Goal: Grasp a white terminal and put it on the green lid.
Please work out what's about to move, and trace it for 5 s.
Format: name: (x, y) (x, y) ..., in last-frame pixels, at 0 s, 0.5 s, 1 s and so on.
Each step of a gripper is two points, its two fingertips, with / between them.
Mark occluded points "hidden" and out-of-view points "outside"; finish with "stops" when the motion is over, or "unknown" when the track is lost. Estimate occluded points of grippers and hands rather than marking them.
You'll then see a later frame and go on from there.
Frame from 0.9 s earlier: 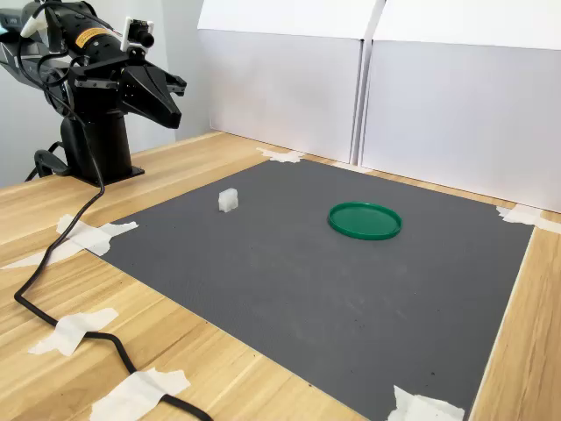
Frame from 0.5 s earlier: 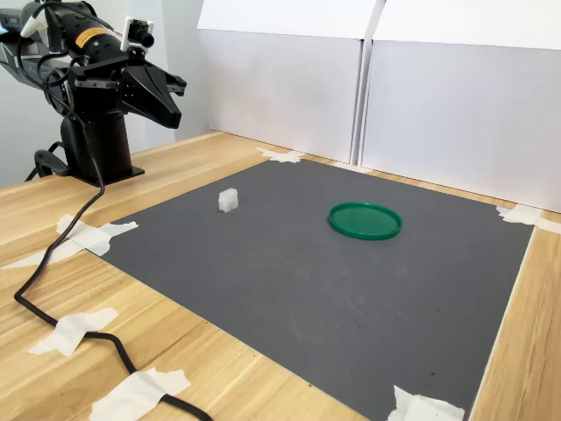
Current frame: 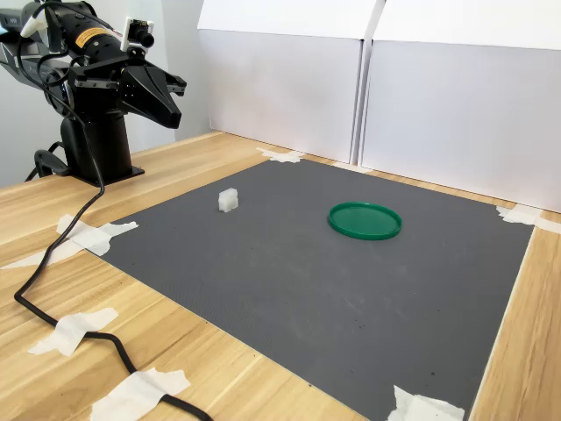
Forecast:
gripper: (176, 123)/(176, 123) (176, 123)/(176, 123) (176, 123)/(176, 123) (183, 87)/(183, 87) (179, 103)/(179, 103) (179, 128)/(173, 130) (210, 124)/(176, 142) (223, 154)/(189, 177) (236, 162)/(208, 186) (236, 179)/(208, 205) (240, 186)/(214, 214)

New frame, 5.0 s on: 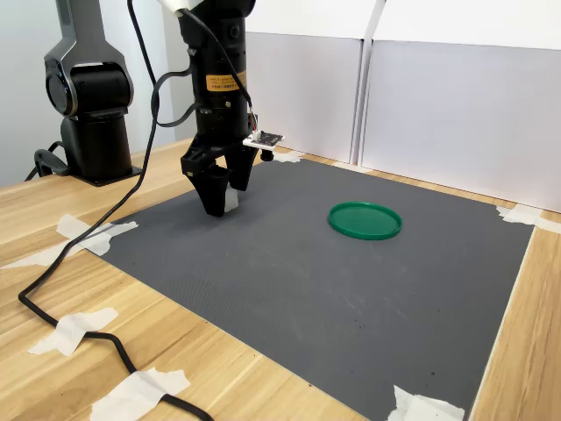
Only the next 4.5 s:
white terminal block: (228, 200) (238, 192) (248, 184) (338, 160) (356, 208) (365, 215) stops
gripper: (240, 186)/(214, 214) (236, 191)/(222, 206) (254, 177)/(243, 190) (342, 153)/(341, 166) (356, 197)/(357, 212) (366, 204)/(367, 220) (364, 198)/(366, 227) (374, 163)/(376, 189) (299, 111)/(296, 112) (204, 101)/(204, 101)

